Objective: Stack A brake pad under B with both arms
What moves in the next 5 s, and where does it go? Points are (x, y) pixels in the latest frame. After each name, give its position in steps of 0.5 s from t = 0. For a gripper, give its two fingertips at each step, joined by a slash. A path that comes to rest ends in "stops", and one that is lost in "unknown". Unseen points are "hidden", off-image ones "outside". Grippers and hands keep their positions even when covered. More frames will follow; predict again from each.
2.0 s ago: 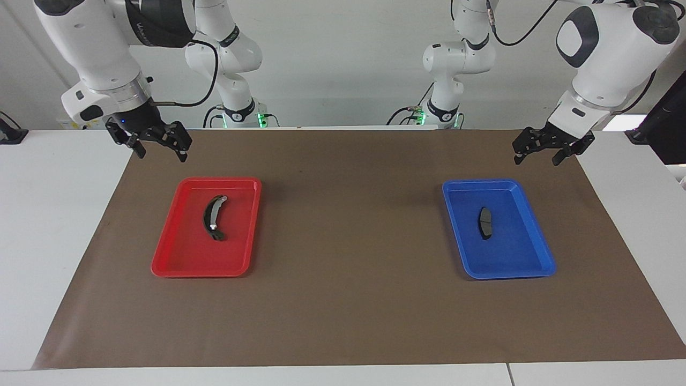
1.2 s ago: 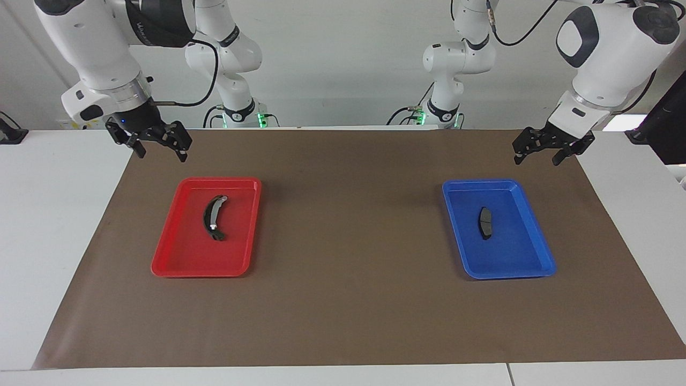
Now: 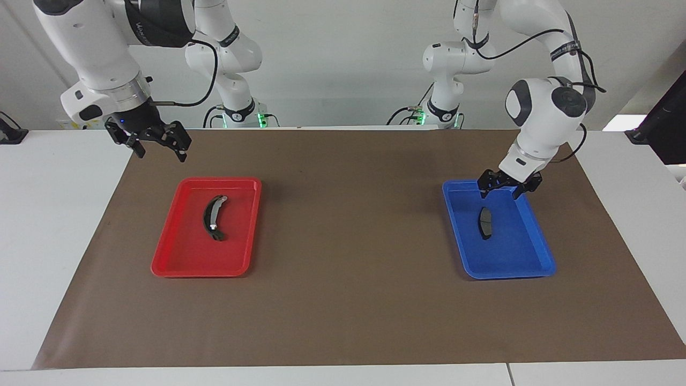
small flat dark brake pad: (486, 222) (486, 222) (486, 222) (487, 222) (472, 223) (413, 226) (374, 228) (365, 228) stops
curved black and grey brake pad: (214, 218) (214, 218) (214, 218) (214, 218) (214, 218) (214, 218) (214, 218) (214, 218) (215, 218) (213, 217) (240, 216)
robot's left gripper: (485, 197)/(514, 197) (477, 216)/(505, 218) (475, 218)/(502, 223) (480, 220)/(492, 223) (478, 221)/(490, 223) (402, 223)/(415, 222) (361, 229)/(372, 228) (358, 227)/(385, 224) (458, 204)/(490, 203) (520, 173)/(555, 172) (537, 138)/(573, 137)
robot's right gripper: (142, 155)/(181, 159) (142, 155)/(180, 159) (142, 155)/(180, 159) (141, 155)/(180, 159) (140, 155)/(178, 159) (155, 182)/(189, 184) (187, 212)/(217, 210) (196, 218)/(225, 216) (204, 219)/(222, 217) (205, 218)/(219, 217) (228, 216)/(242, 215)

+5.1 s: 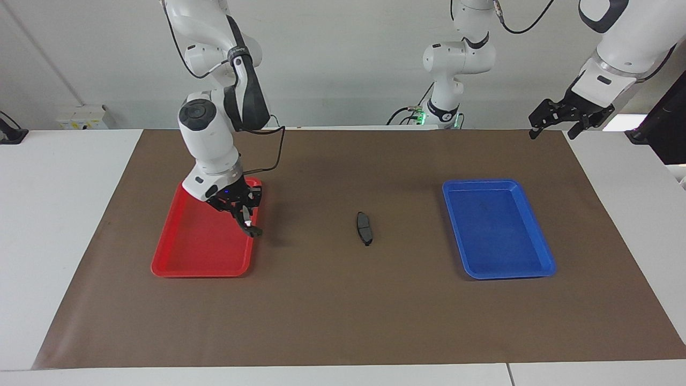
curved black and grey brake pad: (244, 216) (299, 220) (344, 229) (358, 228) (361, 230) stops
robot's right gripper: (235, 216)/(250, 214) (285, 219)/(300, 218) (333, 229)/(346, 228) (344, 228)/(358, 227) (347, 232)/(360, 231) (350, 231)/(363, 229) (350, 231)/(363, 229) (345, 229)/(369, 227) (296, 235)/(329, 236) (195, 222)/(229, 229) (159, 187)/(193, 197)

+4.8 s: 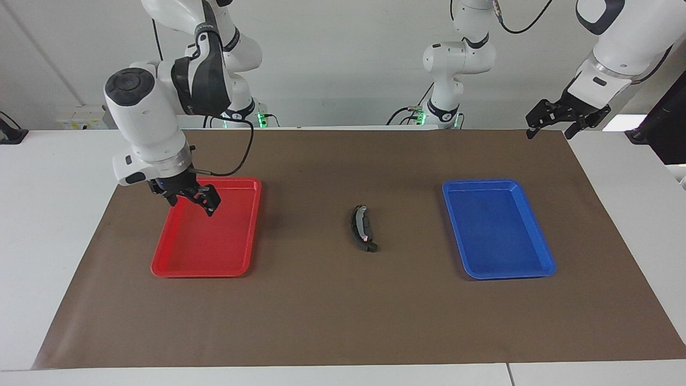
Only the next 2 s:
robot's right gripper: (175, 203)/(209, 213) (132, 158)/(168, 166) (132, 141)/(169, 147) stops

